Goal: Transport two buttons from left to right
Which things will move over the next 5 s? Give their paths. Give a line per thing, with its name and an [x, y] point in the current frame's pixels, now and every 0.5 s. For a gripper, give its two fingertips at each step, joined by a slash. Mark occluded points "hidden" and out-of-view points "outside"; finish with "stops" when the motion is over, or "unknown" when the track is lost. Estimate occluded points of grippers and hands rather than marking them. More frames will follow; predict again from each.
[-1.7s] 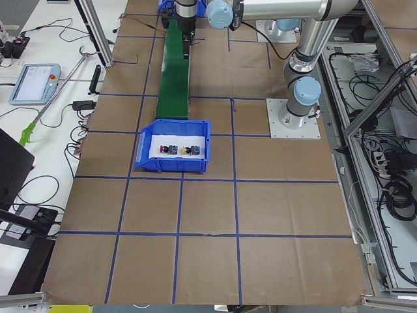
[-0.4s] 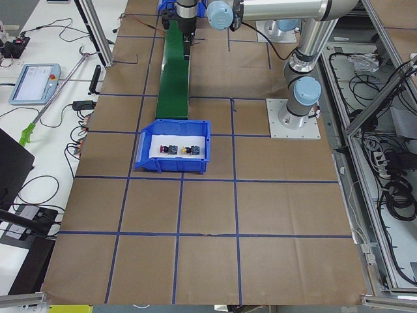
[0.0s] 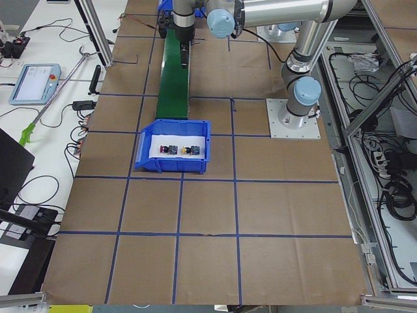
yellow push button: [191, 150] [191, 150] [191, 150] [191, 150] [191, 150] [191, 150] [191, 150] [190, 149] [188, 147] [182, 129] [176, 110]
robot's left gripper: [185, 67]/[185, 53] [184, 99]/[185, 83] [194, 134]/[194, 116] [196, 146]/[196, 128] [196, 152]/[196, 135] [194, 157]/[195, 140] [194, 159]/[195, 143] [193, 156]/[194, 146] [190, 152]/[190, 145] [188, 143]/[188, 136] [178, 124]/[179, 117]

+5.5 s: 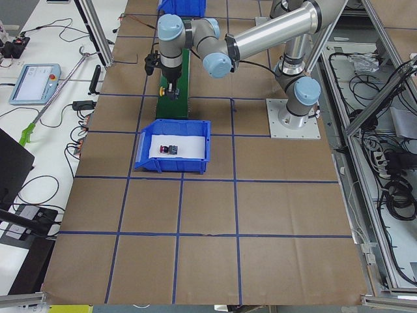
yellow push button: [169, 92] [172, 84] [173, 82] [171, 89] [173, 88] [174, 87] hidden hidden hidden hidden [176, 71]
robot's left gripper: [173, 95]/[174, 89] [177, 78]/[177, 72] [176, 87]/[177, 81] [175, 96]/[175, 91] [177, 97]/[178, 86] [180, 85]/[181, 71] [183, 71]/[184, 57] [178, 80]/[179, 65] [173, 110]/[176, 93] [171, 132]/[175, 114] [167, 144]/[171, 127]

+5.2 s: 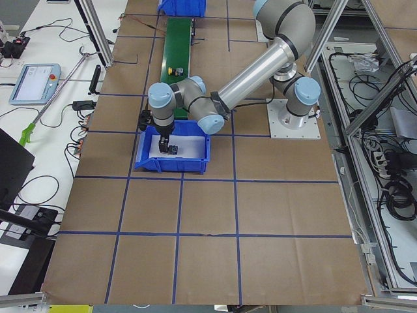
yellow push button: [176, 71] [176, 69] [176, 66] [177, 64] [177, 61] hidden hidden hidden hidden hidden hidden
red push button: [169, 149] [168, 149] [168, 149] [167, 148] [167, 140] [169, 122] [171, 104] [172, 98] [173, 93] [174, 99] [175, 99]
robot's left gripper: [166, 149]/[170, 132] [167, 156]/[171, 140] [168, 157]/[171, 142] [167, 153]/[168, 146] [166, 145]/[167, 137] [172, 127]/[174, 119] [170, 99]/[171, 92] [173, 87]/[174, 80] [173, 97]/[173, 91] [174, 103]/[175, 97] [168, 101]/[170, 89]

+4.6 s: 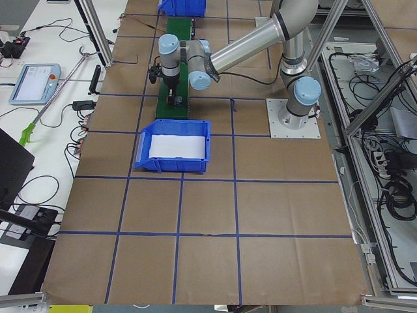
yellow push button: hidden hidden hidden [178, 42] [178, 40] [178, 38] [179, 36] [179, 34] [179, 33] hidden hidden
red push button: [175, 100] [175, 98] [175, 96] [175, 93] [175, 90] [175, 88] [175, 85] [176, 83] [176, 80] [176, 77] [177, 74]
robot's left gripper: [174, 103]/[175, 97] [167, 98]/[169, 85] [173, 77]/[175, 64] [186, 61]/[187, 48] [191, 62]/[192, 48] stops
robot's right gripper: outside outside outside [202, 0]/outside [190, 5]/outside [181, 17]/[182, 8] [178, 24]/[179, 15] [176, 29]/[178, 21] [178, 35]/[179, 26] [178, 33]/[179, 29] [173, 16]/[173, 13]

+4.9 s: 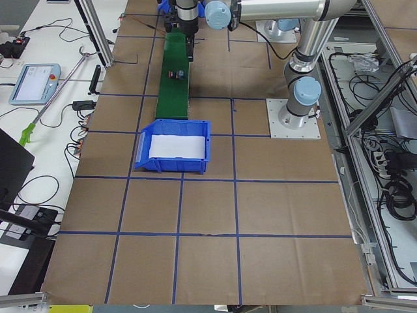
red push button: [177, 74] [177, 71] [177, 68] [177, 66] [177, 63] [177, 60] [177, 57] [178, 55] [178, 52] [178, 50] [178, 47]
robot's right gripper: [175, 22]/[175, 19] outside outside outside outside outside [192, 0]/outside outside outside outside outside

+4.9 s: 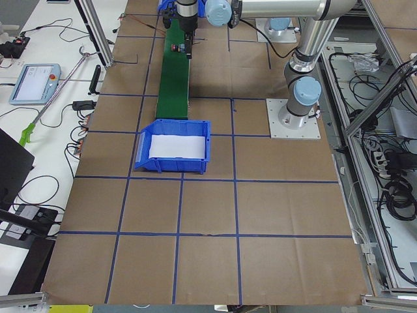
red push button: [178, 48] [178, 45] [178, 43] [179, 40] [179, 38] [179, 35] [179, 32] [179, 31] hidden hidden hidden
robot's right gripper: outside outside [180, 5]/outside [180, 8]/outside [178, 13]/[181, 5] [176, 22]/[179, 14] [177, 28]/[179, 19] [180, 33]/[183, 25] [182, 33]/[183, 28] [179, 25]/[180, 22] outside

